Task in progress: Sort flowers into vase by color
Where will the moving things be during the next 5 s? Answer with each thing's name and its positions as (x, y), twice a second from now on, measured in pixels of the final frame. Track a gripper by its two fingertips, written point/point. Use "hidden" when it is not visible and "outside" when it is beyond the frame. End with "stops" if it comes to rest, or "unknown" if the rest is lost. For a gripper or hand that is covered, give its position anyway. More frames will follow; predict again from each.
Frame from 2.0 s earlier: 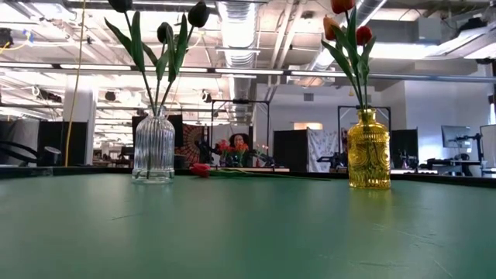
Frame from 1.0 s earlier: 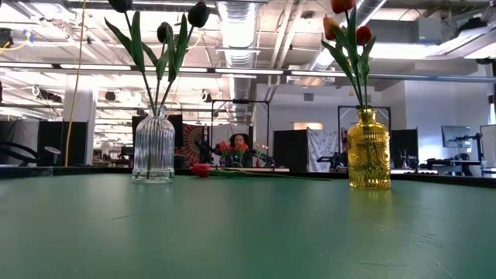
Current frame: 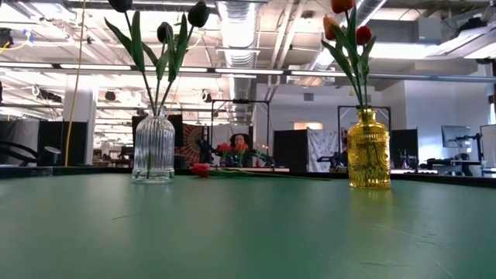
robot's right gripper: outside outside outside outside outside outside outside outside outside outside (349, 18)/(355, 25)

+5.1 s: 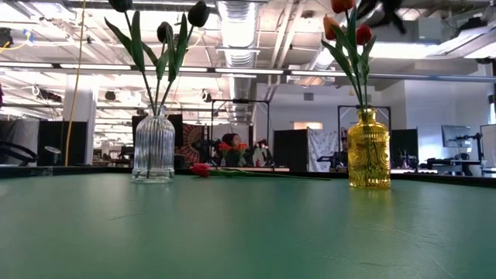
red tulip with green stem: (239, 173) (239, 173) (239, 173) (239, 173) (239, 173) (242, 173) (247, 173) (257, 125) (273, 46) hidden hidden
robot's right gripper: (345, 25)/(350, 32) (321, 88)/(326, 94) (304, 123)/(309, 129) (295, 157)/(300, 161) (290, 169)/(294, 169) (294, 187)/(298, 186) (297, 185)/(297, 185) (292, 153)/(292, 153) (291, 74)/(291, 74) (318, 7)/(318, 7) outside

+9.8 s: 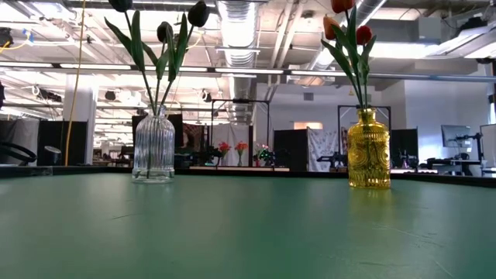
robot's right gripper: outside outside outside outside outside outside outside outside (474, 9)/(473, 17) outside/(428, 0) outside

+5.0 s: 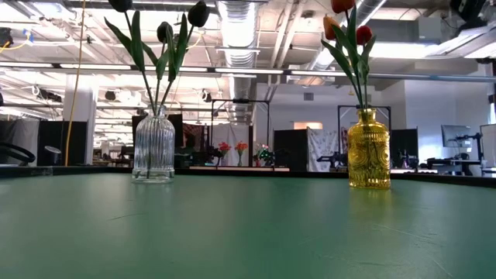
robot's left gripper: outside outside outside outside outside (109, 16)/(109, 16) (115, 43)/(115, 43) (124, 70)/(124, 70) (131, 80)/(131, 80) stops
robot's right gripper: outside (423, 19)/(423, 19) (417, 48)/(417, 49) (413, 64)/(413, 64) (411, 55)/(410, 55) (394, 82)/(394, 82) (381, 82)/(381, 82) (377, 100)/(376, 101) (376, 113)/(375, 114) stops

